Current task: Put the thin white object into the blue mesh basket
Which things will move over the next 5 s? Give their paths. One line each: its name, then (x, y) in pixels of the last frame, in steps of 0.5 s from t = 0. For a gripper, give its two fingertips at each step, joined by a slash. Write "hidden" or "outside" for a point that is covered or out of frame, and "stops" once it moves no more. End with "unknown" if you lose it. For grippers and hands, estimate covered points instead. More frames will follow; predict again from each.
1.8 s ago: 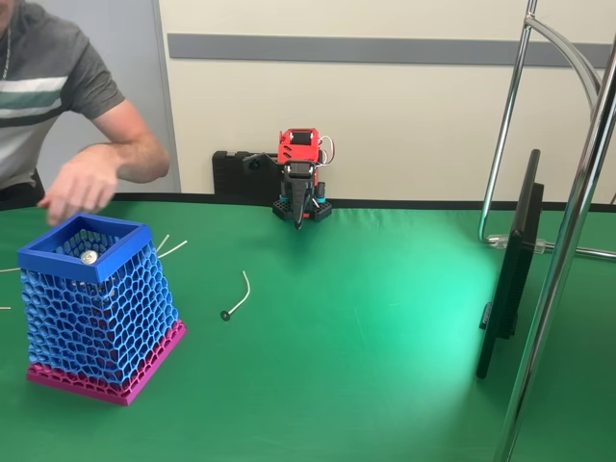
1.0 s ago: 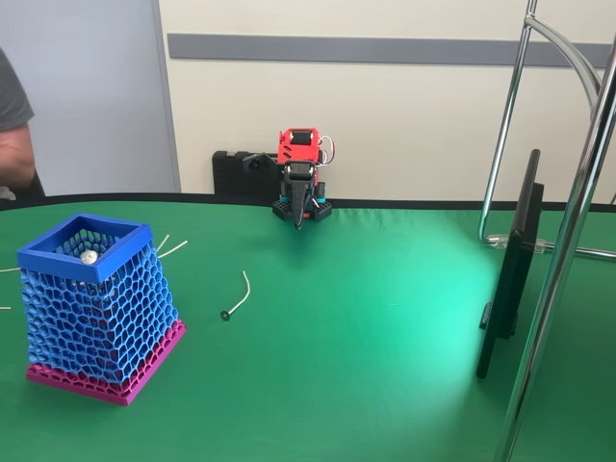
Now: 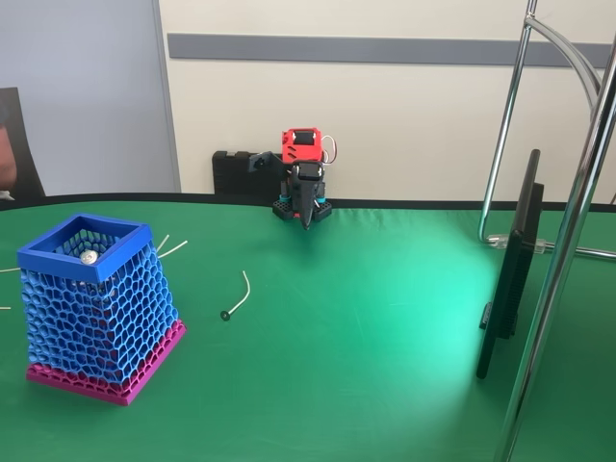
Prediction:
gripper: (305, 231)/(305, 231) (306, 231)/(306, 231) (307, 231)/(307, 231) (307, 226)/(307, 226) (310, 216)/(310, 216) (290, 222)/(290, 222) (277, 227)/(277, 227) (257, 231)/(257, 231) (243, 251)/(243, 251) (236, 265)/(236, 265) (223, 280)/(230, 281)

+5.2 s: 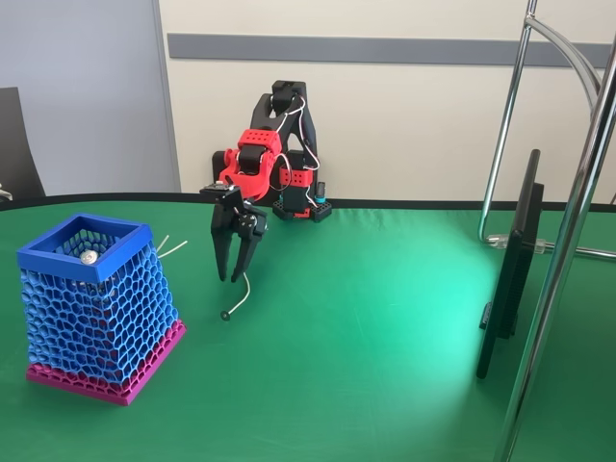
gripper: (223, 284)/(232, 286) (222, 296)/(233, 299) (220, 307)/(233, 310) (219, 312)/(232, 315) (218, 315)/(231, 318) (217, 316)/(229, 319) (216, 317)/(227, 320) (220, 316)/(230, 318) (222, 316)/(223, 316) (229, 316)/(229, 316) (230, 301)/(230, 301)

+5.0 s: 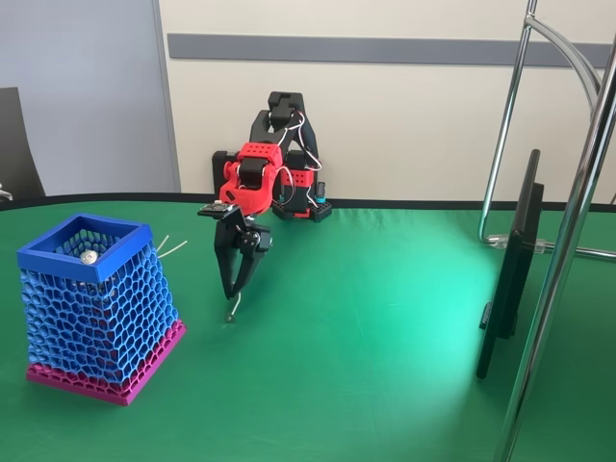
white candle wick with metal tab: (234, 299) (234, 299) (234, 299) (234, 299) (234, 299) (234, 299) (236, 297) (241, 289) (250, 272) (259, 254) (218, 210)
gripper: (230, 301)/(230, 301) (234, 310)/(241, 311) (227, 310)/(238, 312) (223, 313)/(234, 315) (224, 318)/(235, 320) (227, 320)/(234, 321) (228, 319)/(230, 320) (234, 312)/(236, 312) (245, 301)/(247, 301) (248, 267)/(249, 267) (210, 192)/(212, 192)

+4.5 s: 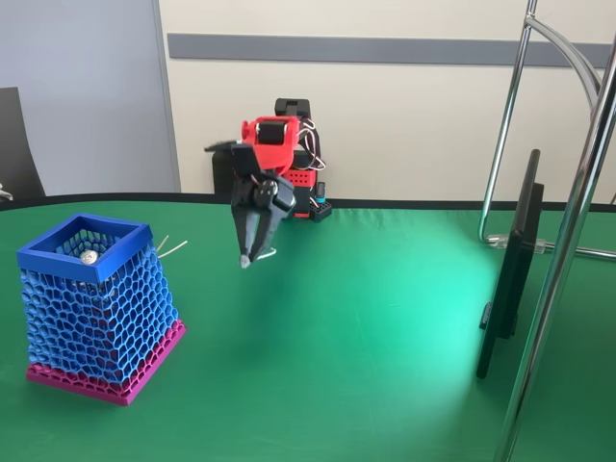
white candle wick with metal tab: (259, 254) (218, 210) (177, 167) (141, 145) (119, 164) (106, 190) (95, 209) (85, 228) (80, 235) stops
gripper: (248, 267)/(249, 267) (210, 192)/(212, 192) (157, 146)/(159, 146) (123, 117)/(124, 117) (89, 139)/(91, 139) (83, 159)/(85, 159) (76, 166)/(79, 167) (66, 167)/(77, 168) (90, 136)/(103, 132) (186, 96)/(187, 95) (273, 91)/(273, 91)

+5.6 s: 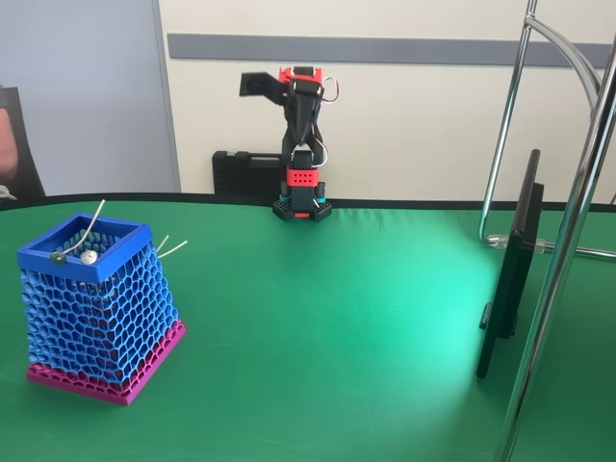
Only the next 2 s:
gripper: (300, 145)/(300, 145) (298, 183)/(298, 183) (292, 227)/(292, 227) stops

